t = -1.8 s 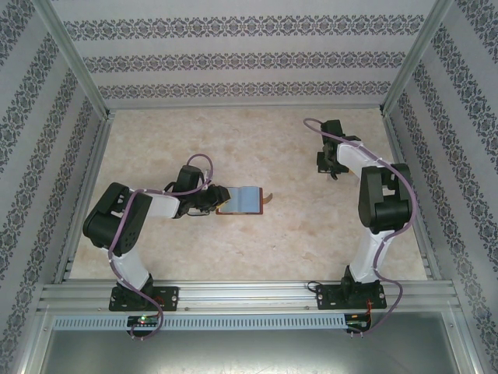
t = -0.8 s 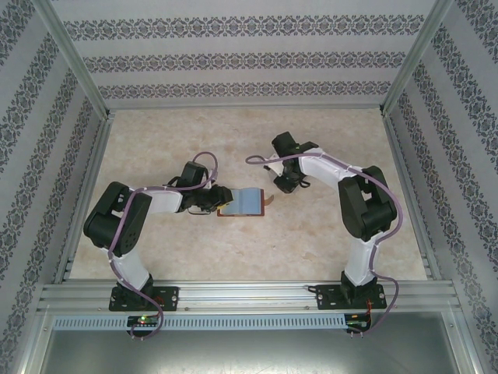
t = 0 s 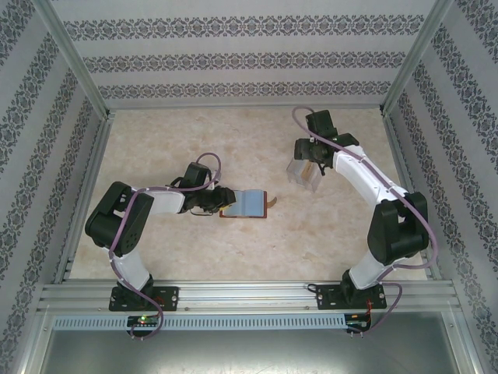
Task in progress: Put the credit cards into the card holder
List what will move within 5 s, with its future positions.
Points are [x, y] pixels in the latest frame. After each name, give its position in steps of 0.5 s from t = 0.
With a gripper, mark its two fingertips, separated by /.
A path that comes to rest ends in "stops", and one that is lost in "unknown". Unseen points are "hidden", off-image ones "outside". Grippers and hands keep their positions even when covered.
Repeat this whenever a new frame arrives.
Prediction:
clear plastic card stand: [305, 173] [305, 173] [303, 173] [297, 170] [294, 168] [293, 167] [293, 166] [292, 166] [292, 164] [290, 162] [289, 160]
robot's right gripper: [303, 151]/[323, 153] [296, 152]/[309, 164] [293, 158]/[307, 172] [290, 156]/[299, 165] [290, 157]/[296, 163] [289, 153]/[294, 158] [289, 150]/[294, 156] [290, 156]/[298, 166] [289, 152]/[295, 160] [290, 149]/[295, 156] [290, 146]/[292, 149]

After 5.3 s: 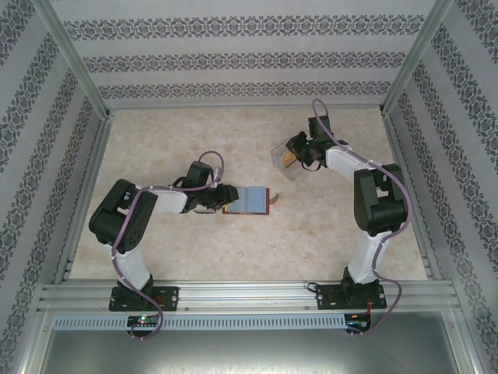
clear plastic card stand: [289, 160] [288, 158] [287, 157] [287, 157] [288, 158] [290, 161] [303, 170] [315, 175] [314, 174] [314, 174] [319, 173]
robot's right gripper: [289, 147]/[292, 151] [289, 149]/[291, 152] [287, 145]/[293, 152] [280, 159]/[292, 162] [275, 135]/[300, 139] [277, 141]/[302, 143] [289, 161]/[315, 159] [301, 168]/[328, 168] [307, 175]/[329, 170] [311, 170]/[332, 166] [316, 169]/[333, 164]

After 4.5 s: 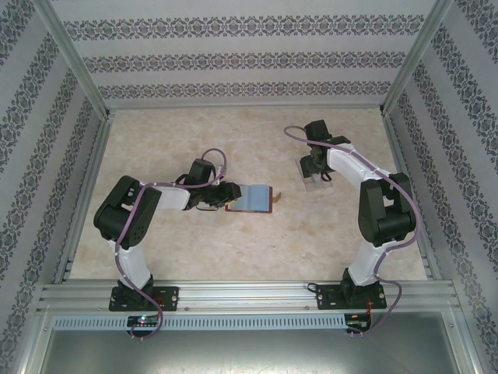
clear plastic card stand: [314, 174] [319, 173] [324, 172] stops
blue credit card: hidden hidden hidden hidden hidden hidden [260, 192] [256, 196] [252, 196] [249, 196] [245, 197]
robot's left gripper: [236, 199]/[242, 196] [236, 199]/[242, 196] [236, 199]/[242, 196] [236, 199]/[242, 196] [236, 199]/[242, 196] [236, 199]/[242, 196] [237, 199]/[243, 196] [238, 199]/[244, 196] [236, 200]/[242, 197] [231, 203]/[238, 200] [225, 206]/[229, 205]
robot's right gripper: [311, 170]/[332, 166] [316, 169]/[333, 164] [322, 165]/[330, 163] [322, 166]/[322, 166] [315, 160]/[315, 160] [280, 189]/[280, 189] [266, 190]/[266, 190] [261, 196]/[261, 196] [259, 195]/[259, 195] [256, 197]/[256, 197] [252, 196]/[252, 196]

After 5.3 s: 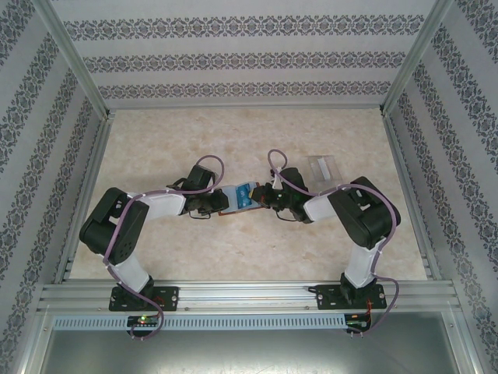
blue credit card: [244, 196] [240, 197] [237, 198] [230, 197] [224, 198] stops
robot's left gripper: [224, 206]/[227, 205] [224, 206]/[227, 205] [213, 208]/[220, 206] [212, 208]/[213, 208] [213, 208]/[213, 207] [212, 207]/[213, 207] [212, 207]/[213, 207] stops
robot's right gripper: [250, 196]/[250, 196] [247, 196]/[247, 196] [244, 198]/[244, 198] [237, 197]/[237, 197] [231, 198]/[231, 198] [231, 197]/[231, 197] [232, 199]/[232, 199] [234, 197]/[234, 197] [231, 197]/[231, 197] [229, 194]/[233, 196] [232, 195]/[237, 196]

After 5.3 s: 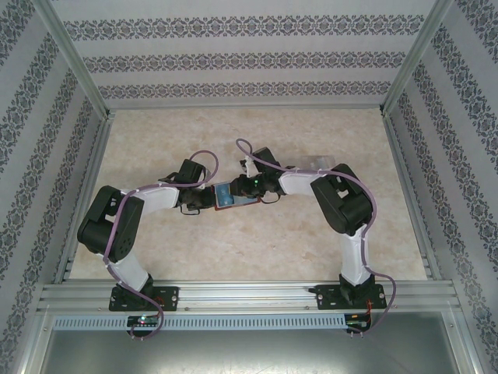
robot's right gripper: [230, 192]/[235, 193] [228, 191]/[231, 191] [233, 190]/[239, 191] [242, 197]/[249, 198] [243, 196]/[251, 197] [245, 195]/[254, 195] [247, 195]/[256, 196] [246, 197]/[252, 198] [240, 198]/[247, 199] [245, 193]/[253, 194] [247, 194]/[255, 195]

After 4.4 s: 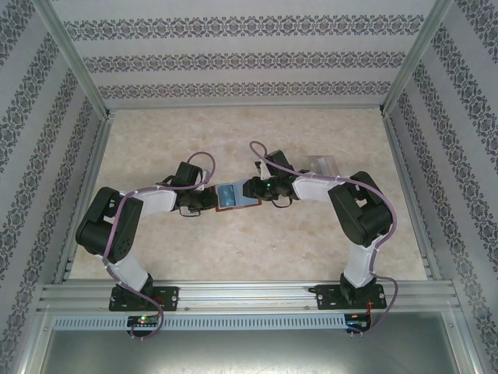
robot's left gripper: [216, 203]/[217, 203] [216, 203]/[217, 203] [216, 203]/[217, 203] [216, 203]/[217, 203] [214, 203]/[217, 202] [202, 199]/[207, 197] [203, 192]/[208, 190] [207, 190]/[212, 188] [218, 192]/[219, 192] stops
robot's right gripper: [244, 193]/[251, 194] [247, 193]/[255, 194] [244, 196]/[251, 197] [229, 195]/[236, 197] [223, 193]/[228, 196] [224, 197]/[230, 199] [233, 192]/[240, 195] [242, 187]/[248, 190] [225, 187]/[231, 189] [232, 195]/[239, 196] [246, 180]/[254, 182]

